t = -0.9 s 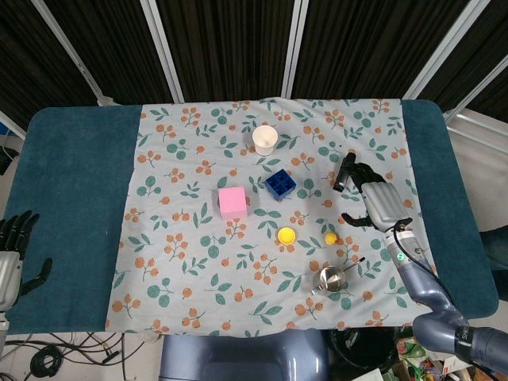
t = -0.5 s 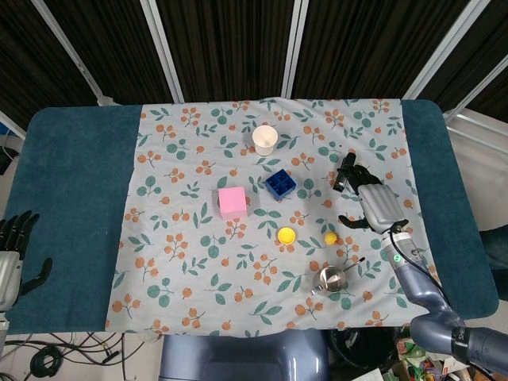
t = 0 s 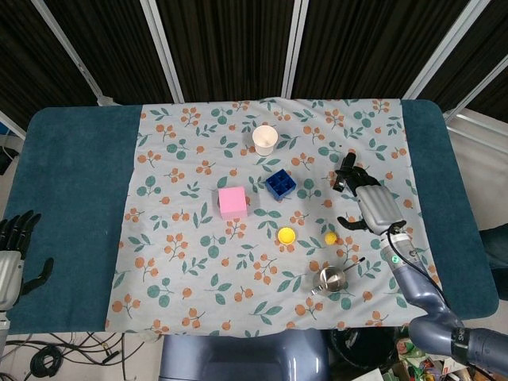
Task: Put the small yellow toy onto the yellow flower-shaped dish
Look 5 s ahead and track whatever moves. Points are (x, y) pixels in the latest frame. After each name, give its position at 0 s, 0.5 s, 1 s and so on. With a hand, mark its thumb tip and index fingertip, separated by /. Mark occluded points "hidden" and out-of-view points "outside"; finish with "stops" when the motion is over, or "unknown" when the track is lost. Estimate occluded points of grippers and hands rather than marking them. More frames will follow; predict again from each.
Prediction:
small yellow toy: (331, 238) (331, 238) (331, 238) (331, 238) (331, 238) (331, 238) (331, 238) (328, 236) (313, 225) (296, 231) (289, 236)
right robot hand: (338, 217)/(336, 171) (343, 221)/(337, 175) (344, 237)/(335, 197) (337, 249)/(330, 218) (331, 247)/(327, 222) (330, 246)/(326, 226) (329, 245)/(326, 228) (328, 243)/(324, 229) (312, 232)/(309, 217) (297, 238)/(293, 223) (290, 243)/(286, 228)

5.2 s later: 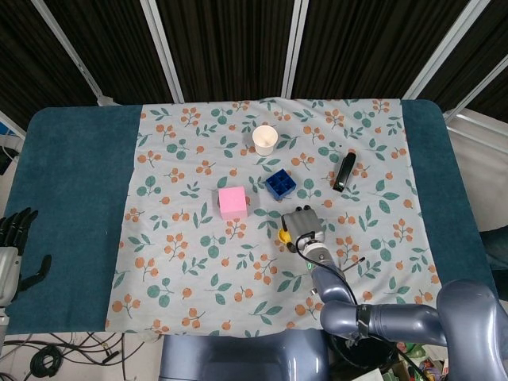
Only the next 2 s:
right robot hand: (289, 244)/(285, 229) (285, 241)/(280, 225) (285, 240)/(279, 219) (295, 240)/(287, 206) (329, 227)/(322, 187)

